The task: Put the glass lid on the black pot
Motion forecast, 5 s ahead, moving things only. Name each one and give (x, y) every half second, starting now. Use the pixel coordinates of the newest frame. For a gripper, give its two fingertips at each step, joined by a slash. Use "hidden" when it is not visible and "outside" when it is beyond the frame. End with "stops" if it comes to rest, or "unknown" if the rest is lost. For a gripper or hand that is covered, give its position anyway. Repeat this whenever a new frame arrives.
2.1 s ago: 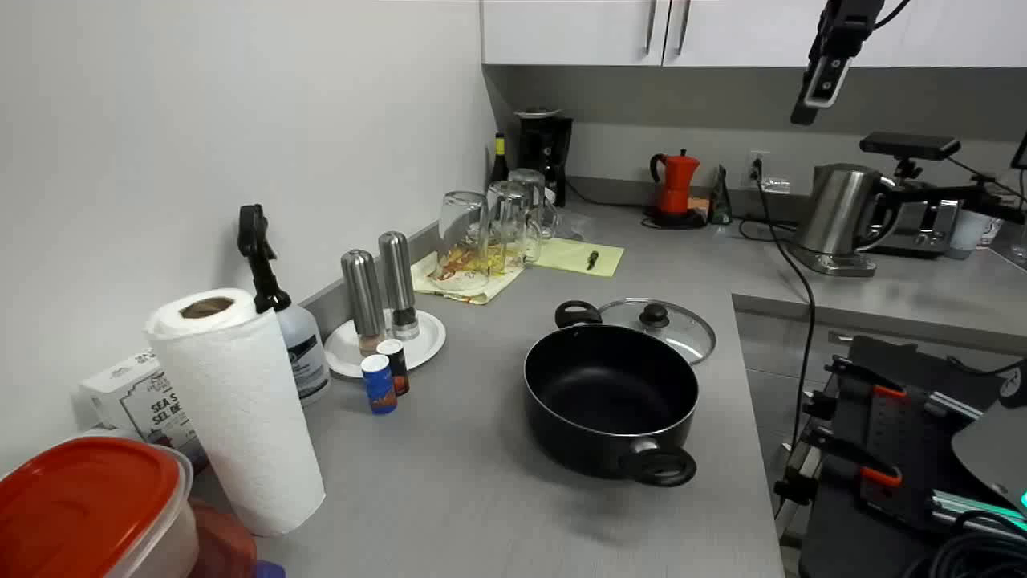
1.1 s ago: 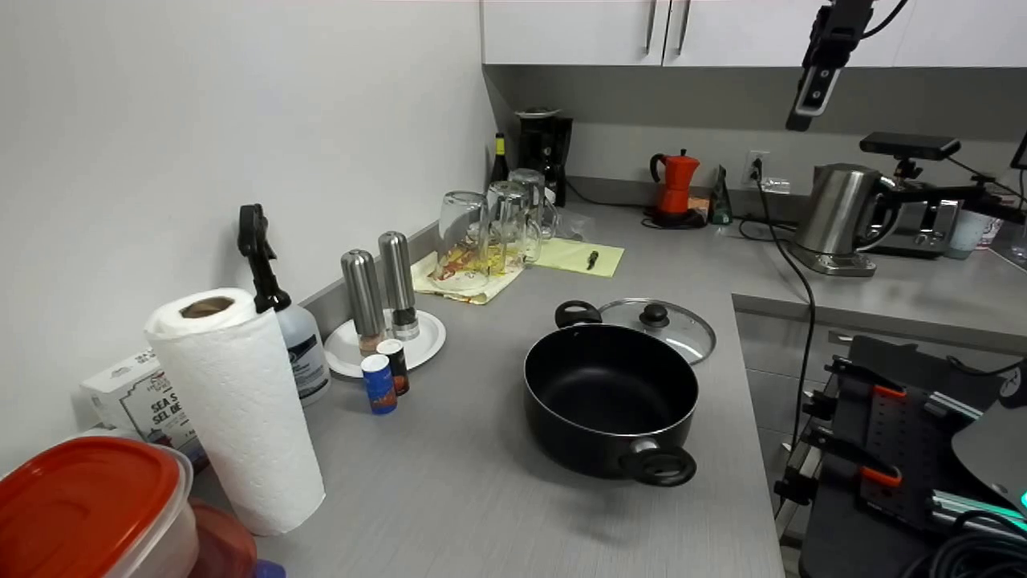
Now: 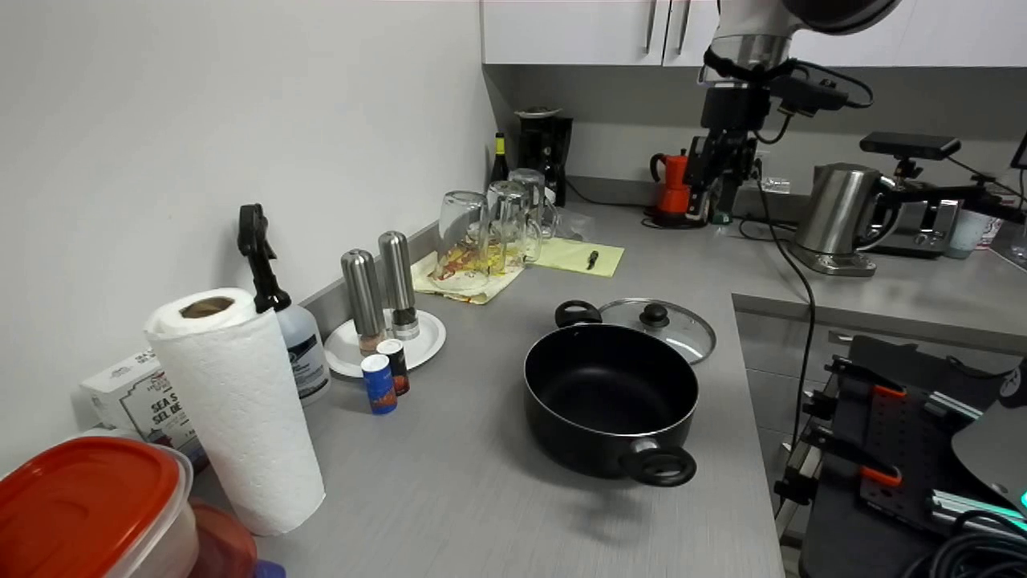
glass lid with black knob: (655, 331) (655, 331) (655, 331) (655, 331) (655, 331) (655, 331) (653, 331) (652, 318) (654, 292) (656, 265) (650, 260)
gripper: (723, 211)/(694, 218) (708, 238)/(671, 243) (694, 266)/(654, 270) (691, 288)/(651, 293) (684, 300)/(645, 305) (679, 309)/(639, 313) (665, 313)/(642, 315) (663, 313)/(642, 314) (664, 282)/(643, 283) (668, 245)/(647, 246) (661, 231)/(640, 235)

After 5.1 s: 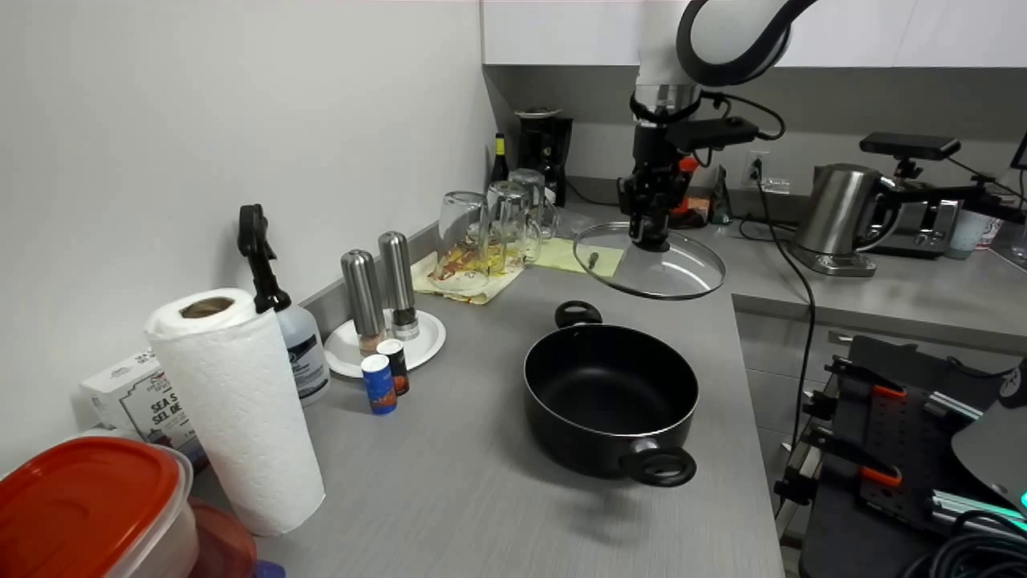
glass lid with black knob: (648, 260) (649, 292) (649, 324) (638, 347) (622, 362) (611, 368) (610, 366) (612, 367) (614, 373) stops
gripper: (658, 234)/(638, 239) (653, 260)/(634, 269) (649, 287)/(634, 301) (638, 310)/(625, 327) (620, 324)/(607, 342) (609, 331)/(595, 349) (606, 328)/(593, 345) (608, 328)/(594, 345) (613, 335)/(601, 354) stops

